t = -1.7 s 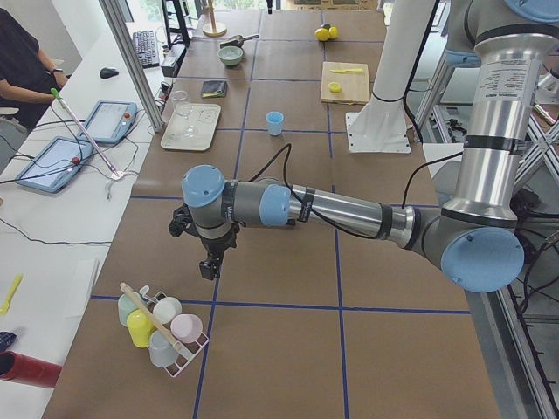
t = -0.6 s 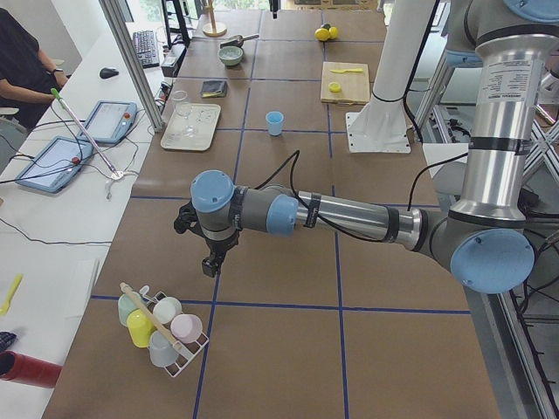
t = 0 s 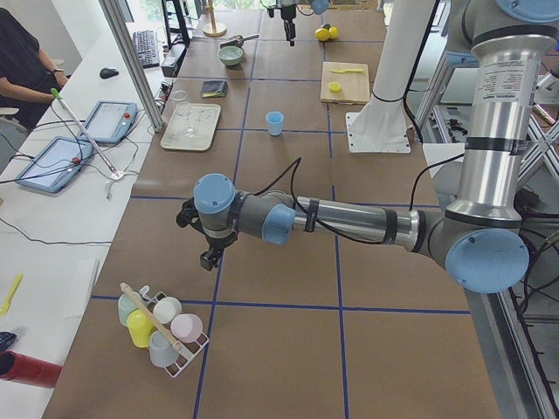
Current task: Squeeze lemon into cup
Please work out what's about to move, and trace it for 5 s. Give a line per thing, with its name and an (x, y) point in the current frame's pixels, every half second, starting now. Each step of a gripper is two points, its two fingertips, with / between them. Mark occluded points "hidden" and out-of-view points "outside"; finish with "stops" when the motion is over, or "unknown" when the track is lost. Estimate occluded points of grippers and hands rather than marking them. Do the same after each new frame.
yellow lemon slice: (335, 86) (335, 86) (335, 86) (335, 86) (335, 86) (335, 86) (335, 86) (333, 84) (330, 80) (324, 74) (308, 83)
robot's left gripper: (215, 265)/(233, 240) (217, 273)/(233, 248) (214, 277)/(231, 252) stops
robot's right gripper: (293, 49)/(290, 44) (320, 72)/(315, 65) (336, 83)/(332, 74) (339, 90)/(336, 81) (337, 92)/(334, 83) (336, 93)/(334, 84) (335, 93)/(333, 86) (333, 91)/(332, 85) (330, 86)/(329, 84) (325, 83)/(324, 81) (309, 89)/(309, 87)

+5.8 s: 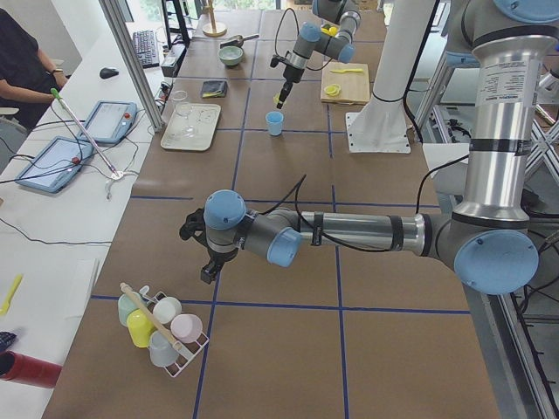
steel muddler with black tip: hidden hidden hidden hidden hidden (267, 221) (267, 221) (267, 220) (267, 216) (266, 212) (264, 164)
robot's left gripper: (213, 277)/(231, 253) (214, 277)/(233, 253) (214, 276)/(233, 252) (216, 277)/(231, 250) (232, 255)/(240, 230) (244, 233)/(248, 212) (250, 226)/(253, 207) (253, 230)/(255, 214) (253, 229)/(255, 218) (252, 219)/(253, 213) (247, 167)/(249, 161)
robot's right gripper: (278, 111)/(280, 108) (274, 117)/(275, 114) (273, 118)/(276, 113) (273, 117)/(276, 111) (272, 92)/(277, 87) (274, 65)/(278, 60) (276, 60)/(279, 53) stops

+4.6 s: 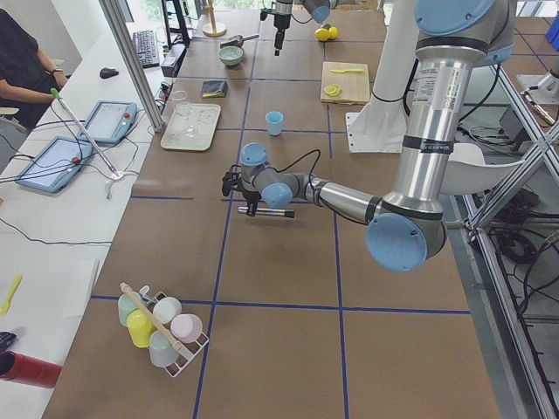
steel muddler with black tip: (266, 211) (264, 156) (264, 117) (264, 102) (264, 100) (263, 99) (264, 100) (265, 104) (266, 107) (263, 94) (260, 81)
robot's left gripper: (252, 215)/(253, 209) (247, 157)/(249, 152) (251, 113)/(254, 108) (251, 89)/(254, 85) (252, 85)/(255, 80) (253, 93)/(256, 88) (255, 94)/(257, 90) (256, 100)/(258, 96) (257, 103)/(260, 99) (258, 98)/(261, 94) (251, 74)/(253, 70)
robot's right gripper: (277, 58)/(280, 52) (277, 58)/(280, 52) (276, 57)/(279, 51) (276, 56)/(278, 50) (275, 55)/(278, 49) (274, 49)/(276, 43) stops

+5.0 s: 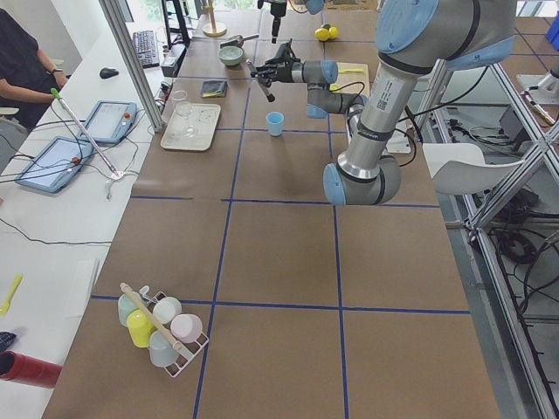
steel muddler with black tip: (260, 80) (261, 114) (263, 147) (264, 181) (263, 206) (263, 231) (263, 235) (264, 239) stops
robot's left gripper: (251, 75)/(254, 70) (244, 71)/(247, 66) (238, 116)/(242, 110) (249, 180)/(251, 175) (250, 215)/(252, 209) (248, 234)/(250, 228) (247, 242)/(249, 236) (248, 244)/(250, 238) (248, 246)/(250, 237) (243, 245)/(247, 229) (215, 241)/(224, 219)
robot's right gripper: (274, 46)/(276, 39) (274, 46)/(276, 39) (274, 46)/(276, 39) (274, 46)/(276, 40) (274, 46)/(276, 40) (274, 46)/(277, 40) (274, 46)/(276, 39) (274, 45)/(276, 39) (274, 45)/(276, 39) (274, 45)/(276, 39) (268, 35)/(270, 29)

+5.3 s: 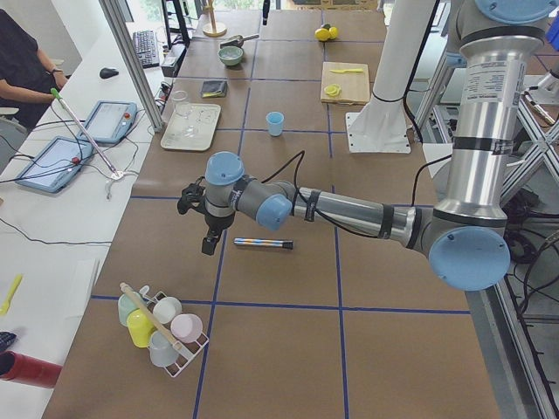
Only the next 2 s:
robot's left gripper: (210, 255)/(223, 231) (208, 288)/(223, 259) (215, 301)/(228, 270) (226, 312)/(237, 280) (230, 309)/(242, 278)
robot's right gripper: (265, 26)/(266, 20) (271, 10)/(270, 3) (273, 5)/outside (274, 8)/(273, 1) (275, 10)/(273, 3)

